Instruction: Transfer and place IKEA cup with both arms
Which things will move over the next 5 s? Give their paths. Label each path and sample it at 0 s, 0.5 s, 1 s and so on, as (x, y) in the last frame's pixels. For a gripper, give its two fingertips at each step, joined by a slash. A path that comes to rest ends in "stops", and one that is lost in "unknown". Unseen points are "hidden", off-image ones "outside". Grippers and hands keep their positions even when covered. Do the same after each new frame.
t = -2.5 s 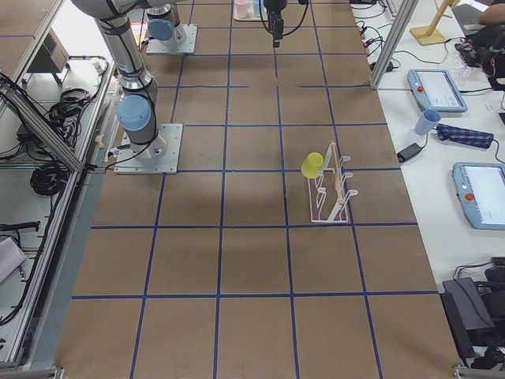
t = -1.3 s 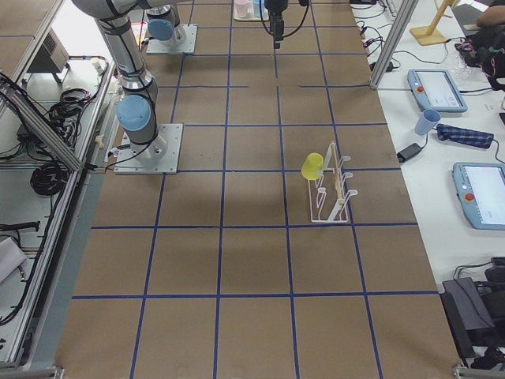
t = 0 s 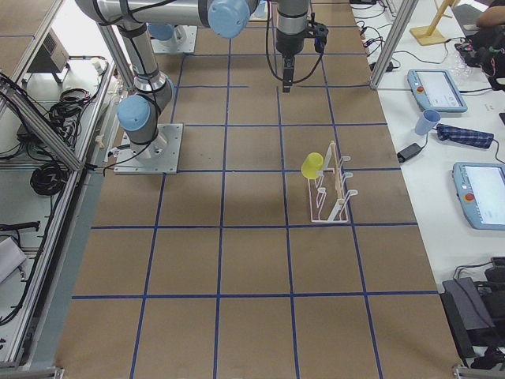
yellow plastic cup: (312, 165) (312, 165) (312, 165) (312, 165) (312, 165) (312, 165) (312, 165) (311, 164) (308, 158) (302, 146) (296, 133)
robot's right gripper: (286, 78)/(286, 98) (297, 105)/(298, 126) (309, 130)/(311, 151) (313, 145)/(316, 166) (314, 149)/(317, 169) (313, 149)/(316, 169) (313, 151)/(316, 171) (313, 154)/(315, 171) (313, 155)/(315, 169) (312, 147)/(315, 162) (302, 129)/(303, 144)

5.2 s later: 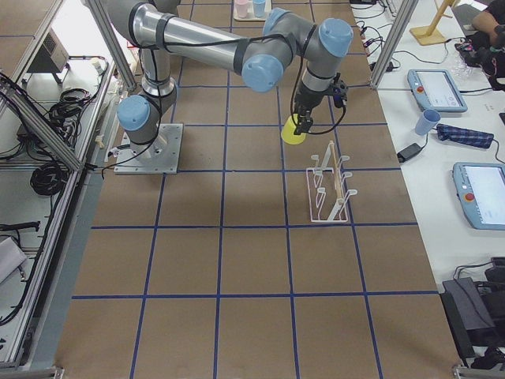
yellow plastic cup: (294, 130) (285, 103) (279, 85) hidden hidden hidden hidden hidden hidden hidden hidden
robot's left gripper: outside outside outside outside (264, 4)/outside (263, 7)/outside (270, 11)/outside (273, 14)/outside (267, 16)/outside (264, 12)/outside (266, 11)/outside
robot's right gripper: (296, 121)/(298, 136) (285, 92)/(285, 109) (281, 49)/(277, 69) (281, 14)/(273, 34) outside/(268, 14) outside/(267, 9) stops

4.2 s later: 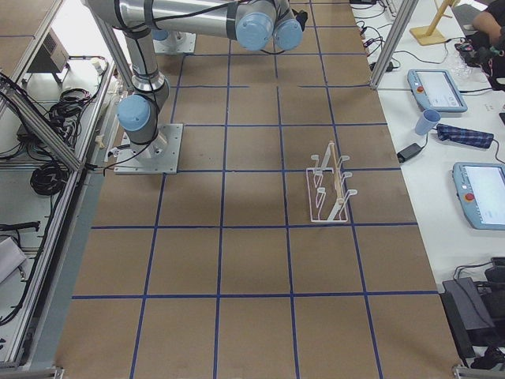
robot's left gripper: (265, 15)/outside (265, 12)/outside (266, 8)/(266, 3) (266, 4)/(267, 2) (267, 4)/(267, 3) (271, 2)/(271, 1) (282, 14)/(283, 13) (295, 26)/(295, 25) (296, 30)/(296, 30) (286, 18)/(286, 18) outside
robot's right gripper: outside/(264, 8) outside/(264, 8) outside/(264, 8) outside/(264, 9) outside/(263, 13) outside/(267, 15) (278, 7)/(269, 34) (271, 31)/(264, 55) (266, 47)/(262, 65) (264, 55)/(260, 71) (273, 48)/(272, 63)

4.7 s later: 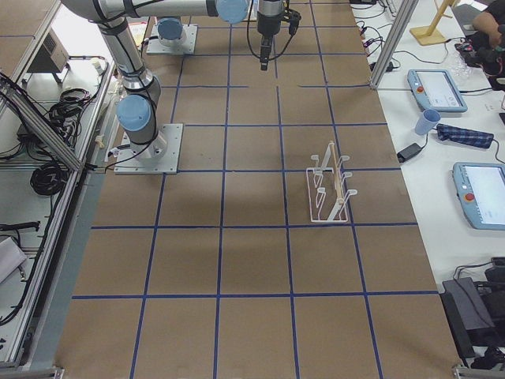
robot's left gripper: (281, 5)/(281, 5) outside outside outside outside outside outside outside outside outside outside
robot's right gripper: (269, 54)/(266, 68) (276, 45)/(276, 60) (278, 40)/(278, 56) stops

